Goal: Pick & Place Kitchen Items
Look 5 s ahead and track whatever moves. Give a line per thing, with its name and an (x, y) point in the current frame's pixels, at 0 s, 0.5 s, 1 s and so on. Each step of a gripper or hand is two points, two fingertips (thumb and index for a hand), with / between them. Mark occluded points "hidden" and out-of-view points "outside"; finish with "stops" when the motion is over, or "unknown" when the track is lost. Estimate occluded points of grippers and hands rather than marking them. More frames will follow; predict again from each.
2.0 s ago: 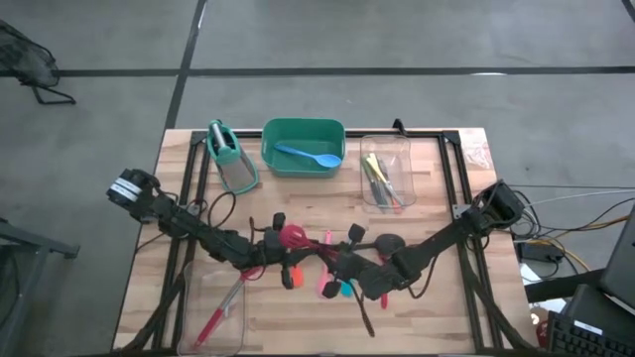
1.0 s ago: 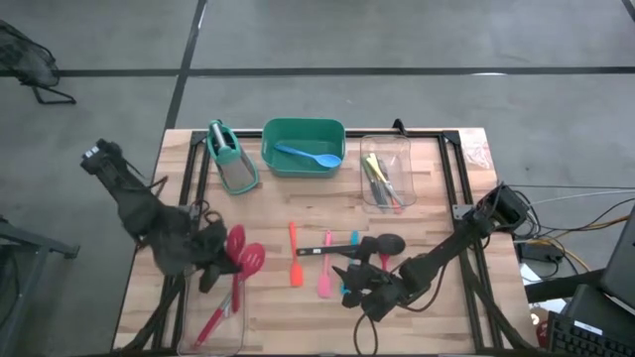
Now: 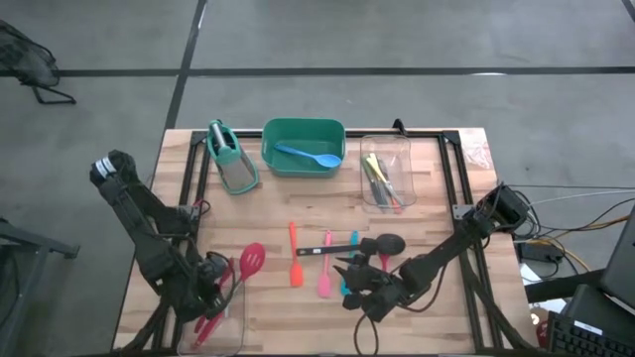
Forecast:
black slotted spoon: (357, 247) (357, 247) (357, 247) (357, 247) (357, 247) (348, 248) (339, 249) stops
robot's left gripper: (217, 291)/(219, 295) (222, 285)/(226, 296) (266, 275)/(267, 291) (290, 302)/(292, 318) (291, 303)/(293, 320) (292, 302)/(294, 318) (293, 301)/(294, 317) (290, 289)/(294, 305) (310, 266)/(315, 280) (323, 243)/(329, 257) (332, 231)/(337, 244)
robot's right gripper: (334, 265)/(336, 259) (336, 265)/(337, 262) (337, 270)/(338, 265) (354, 256)/(356, 246) (361, 250)/(362, 242) (361, 249)/(362, 246) (351, 253)/(351, 249) (337, 248)/(338, 243) stops

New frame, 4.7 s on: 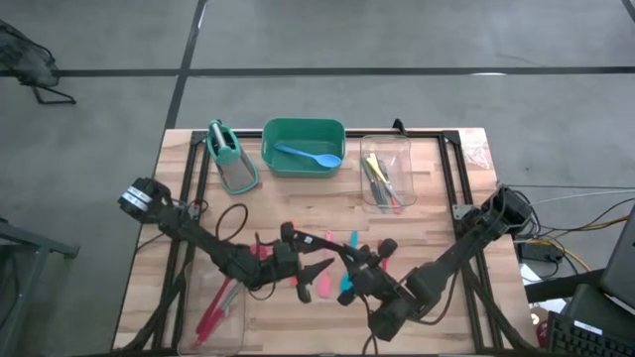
black slotted spoon: (339, 250) (341, 251) (332, 253) (279, 261) (234, 272) (223, 285) (219, 288) (218, 288) (221, 290) (235, 298) (235, 298)
robot's left gripper: (328, 242)/(333, 256) (334, 233)/(338, 245) (335, 242)/(336, 244) (293, 243)/(293, 244) (241, 264)/(242, 265) (232, 280)/(233, 281) (230, 280)/(231, 281) (229, 279)/(230, 281) (232, 276)/(234, 280) (250, 255)/(252, 269) (273, 230)/(277, 247)
robot's right gripper: (340, 249)/(343, 246) (340, 248)/(343, 244) (335, 257)/(340, 249) (339, 273)/(345, 261) (341, 272)/(345, 263) (343, 272)/(346, 265) (346, 271)/(348, 267) (345, 272)/(348, 266) (348, 271)/(350, 266) (347, 250)/(350, 244) (344, 217)/(346, 214)

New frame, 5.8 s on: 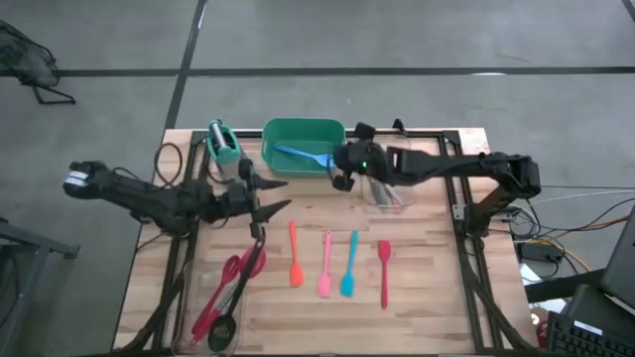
human hand: outside outside outside outside outside (338, 355)/(340, 350) (336, 355)/(338, 349) (329, 355)/(335, 350) (329, 354)/(335, 342) stops
robot's right gripper: (334, 151)/(334, 150) (335, 149)/(335, 148) (326, 155)/(326, 154) (317, 152)/(317, 151) (313, 166)/(315, 156) (320, 160)/(322, 149) (323, 157)/(323, 154) (319, 151)/(319, 151) (313, 160)/(313, 156) (317, 160)/(318, 149) (319, 160)/(320, 155)

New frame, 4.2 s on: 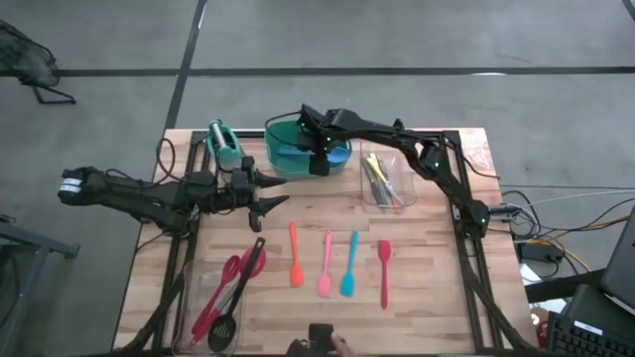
blue spoon: (316, 154) (317, 153) (317, 150) (315, 147) (311, 169) (308, 190) (304, 212) (301, 228) (300, 228) (303, 228) (288, 242)
robot's left gripper: (284, 179)/(287, 194) (285, 181)/(287, 196) (285, 181)/(287, 196) (281, 179)/(282, 194) (263, 178)/(261, 192) (251, 185)/(244, 198) (265, 199)/(263, 209) (284, 228)/(283, 238) (288, 241)/(286, 249) (288, 240)/(287, 243) (275, 249)/(274, 252)
robot's right gripper: (312, 162)/(312, 153) (320, 165)/(321, 154) (317, 155)/(318, 154) (317, 147)/(317, 146) (312, 156)/(313, 154) (302, 198)/(301, 196) (308, 211)/(307, 209) (302, 225)/(301, 223) (301, 224)/(300, 222) (304, 220)/(303, 217) (331, 220)/(333, 207)

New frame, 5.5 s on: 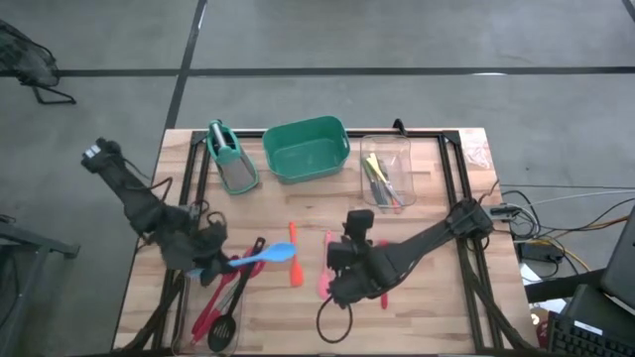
red spoon: (216, 293) (216, 293) (212, 280) (212, 277) stops
red and steel slotted spoon: (227, 293) (227, 293) (224, 279) (224, 276) stops
clear plastic tray: (210, 307) (210, 307) (212, 299) (213, 297) stops
black slotted spoon: (234, 299) (234, 299) (231, 284) (231, 281) (232, 278) stops
blue spoon: (247, 260) (210, 295) (210, 286) (216, 280) (221, 274) (223, 271) (238, 255) (243, 279) (238, 292) (232, 299) (231, 299)
robot's left gripper: (235, 266)/(236, 269) (197, 299)/(197, 302) (187, 299)/(189, 303) (196, 295)/(198, 299) (199, 289)/(200, 292) (201, 287)/(202, 290) (231, 264)/(233, 265) (236, 294)/(237, 297) stops
robot's right gripper: (343, 234)/(344, 223) (351, 233)/(351, 226) (349, 234)/(349, 229) (347, 234)/(347, 231) (345, 236)/(346, 230) (344, 235)/(344, 232) (343, 235)/(344, 232) (345, 237)/(345, 232) (330, 238)/(331, 233) (286, 280)/(286, 280) (273, 292)/(272, 287)

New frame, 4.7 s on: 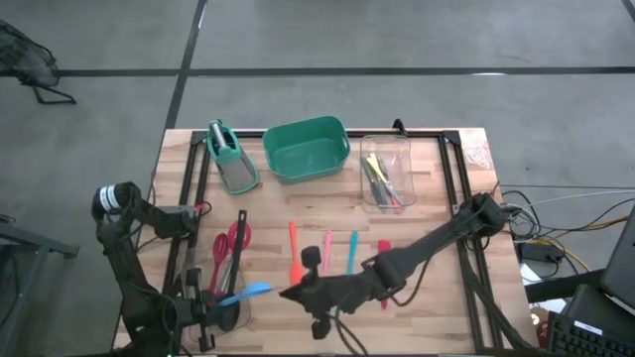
blue spoon: (229, 300) (232, 298) (234, 296) (237, 294) (242, 292) (251, 285) (252, 285) (252, 284) (253, 282) (242, 275) (229, 277)
robot's left gripper: (236, 299)/(237, 302) (238, 296)/(239, 299) (239, 294)/(240, 298) (245, 290)/(245, 294) (244, 285)/(246, 293) (255, 271)/(257, 279) (254, 266)/(258, 283) (261, 261)/(266, 277) (264, 270)/(264, 272) (250, 267)/(250, 269) (222, 278)/(223, 280)
robot's right gripper: (279, 292)/(279, 292) (274, 300)/(272, 286) (266, 295)/(265, 272) (264, 283)/(263, 280) (266, 275)/(266, 274) (269, 263)/(269, 263) (270, 258)/(270, 258) (269, 259)/(269, 258) (269, 263)/(269, 262) (283, 273)/(282, 260) (296, 279)/(295, 262)

